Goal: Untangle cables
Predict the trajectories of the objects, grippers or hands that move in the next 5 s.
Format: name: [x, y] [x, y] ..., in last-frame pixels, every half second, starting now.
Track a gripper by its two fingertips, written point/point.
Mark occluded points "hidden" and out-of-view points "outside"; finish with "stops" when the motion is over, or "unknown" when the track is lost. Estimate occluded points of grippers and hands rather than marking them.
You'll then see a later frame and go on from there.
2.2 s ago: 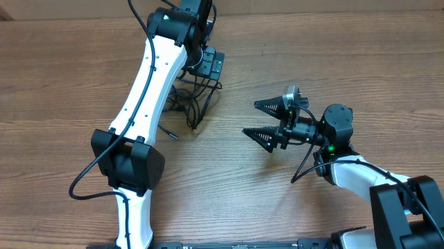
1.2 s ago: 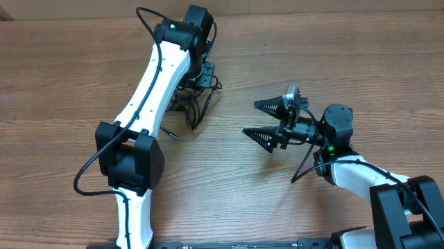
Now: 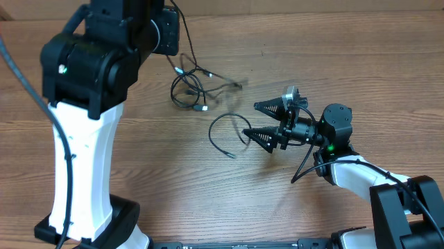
thin black USB cable: [187, 61] [163, 72] [159, 70] [164, 73] [188, 70] [192, 57] [202, 66] [216, 74] [226, 74] [240, 76] [252, 84]
black cable with silver plugs: [215, 111] [201, 113] [198, 113] [198, 117] [196, 119] stops
black cable with thick USB plug: [192, 89] [170, 94] [167, 103] [165, 109] stops
robot's left gripper: [161, 16]/[161, 16] outside outside outside [201, 23]/[202, 23] outside [196, 29]/[196, 29] [220, 44]/[221, 44] [225, 45]/[225, 45] [247, 50]/[247, 50] [258, 44]/[258, 45]
robot's right gripper: [246, 130]/[255, 106] [246, 131]/[255, 107] [246, 131]/[255, 107] [246, 131]/[255, 107] [246, 131]/[255, 108] [246, 132]/[254, 105] [250, 139]/[255, 98] [247, 111]/[255, 72] [245, 83]/[254, 41] [244, 74]/[254, 31] [240, 76]/[249, 34]

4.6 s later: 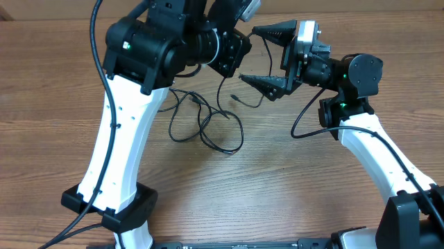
thin black USB cable: [243, 76] [255, 86] [255, 86] [255, 85] [258, 82] [257, 79] [257, 77] [254, 77] [253, 75] [255, 72] [262, 71]
robot's left gripper: [250, 48]/[250, 48] [259, 43]/[259, 43] [261, 36]/[262, 36] [262, 34]/[263, 34] [258, 31]/[259, 31] [252, 31]/[252, 31] [249, 30]/[249, 30] [249, 26]/[249, 26] [248, 26]/[249, 25] [232, 30]/[264, 18] [219, 29]/[258, 14]
robot's right gripper: [243, 74]/[253, 31] [239, 76]/[248, 34] [238, 76]/[247, 38] [239, 70]/[244, 48] [238, 74]/[244, 45] [237, 72]/[246, 44] [237, 70]/[247, 42] [239, 65]/[245, 49] [241, 59]/[242, 56] [242, 58]/[242, 58] [254, 44]/[254, 44]

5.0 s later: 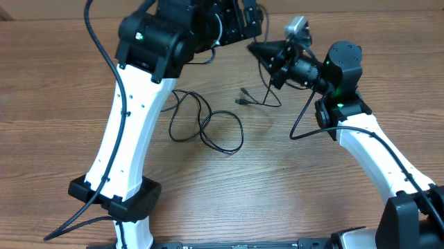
thin black USB cable: [262, 71] [287, 47] [284, 46] [281, 45] [299, 49] [340, 58] [369, 71] [376, 77] [384, 83] stops
robot's left gripper: [219, 29]/[258, 14] [194, 31]/[233, 13] stops
robot's right gripper: [254, 44]/[254, 44] [282, 15]/[282, 15] [278, 17]/[278, 17] outside outside [369, 21]/[369, 21] [414, 36]/[414, 36] [436, 46]/outside [432, 58]/outside [398, 92]/[427, 106] [381, 115]/[410, 123]

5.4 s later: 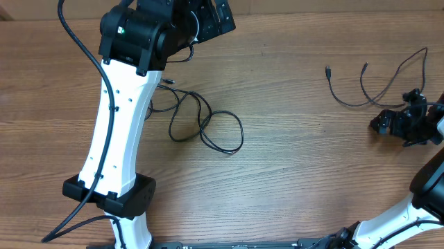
thin black USB cable: [384, 83] [384, 83] [383, 82] [382, 77] [380, 61] [377, 50] stops
robot's right gripper: [372, 123]/[400, 130] [349, 118]/[378, 116] [352, 120]/[383, 120] [359, 104]/[391, 106] [361, 81]/[391, 84] [363, 64]/[390, 71] [360, 65]/[386, 72] [370, 82]/[399, 89] [361, 86]/[392, 88] [293, 102]/[316, 89] [256, 123]/[273, 102]

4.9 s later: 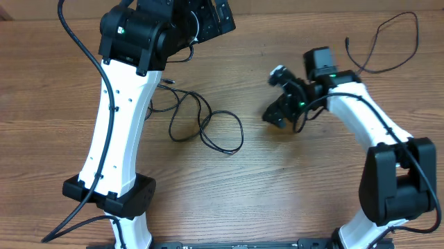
black cable with silver plugs: [193, 118] [193, 118] [193, 118] [193, 118] [193, 118] [193, 118] [194, 114] [200, 112] [219, 115] [233, 108] [240, 94]
black cable with thick USB plug: [167, 107] [167, 107] [167, 107] [167, 107] [167, 107] [167, 107] [168, 105] [168, 105] [182, 109] [203, 108] [211, 108]
robot's right gripper: [264, 119]/[282, 99] [231, 141]/[243, 116] [204, 150]/[218, 124] [199, 147]/[214, 121] [194, 138]/[207, 119] [193, 136]/[206, 120] [199, 121]/[200, 120] [205, 121]/[205, 121] [229, 92]/[229, 92] [242, 76]/[242, 76] [251, 53]/[251, 53]

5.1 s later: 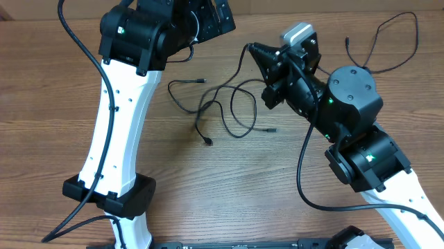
black cable with silver plugs: [241, 91] [257, 83] [284, 86] [311, 89] [332, 92] [353, 95] [375, 100] [388, 104] [395, 107] stops
robot's right gripper: [253, 48]/[253, 48] [274, 36]/[274, 36] [311, 32]/[311, 32] [342, 37]/[342, 37] [364, 51]/[364, 51] [414, 63]/[414, 63] outside outside outside outside outside

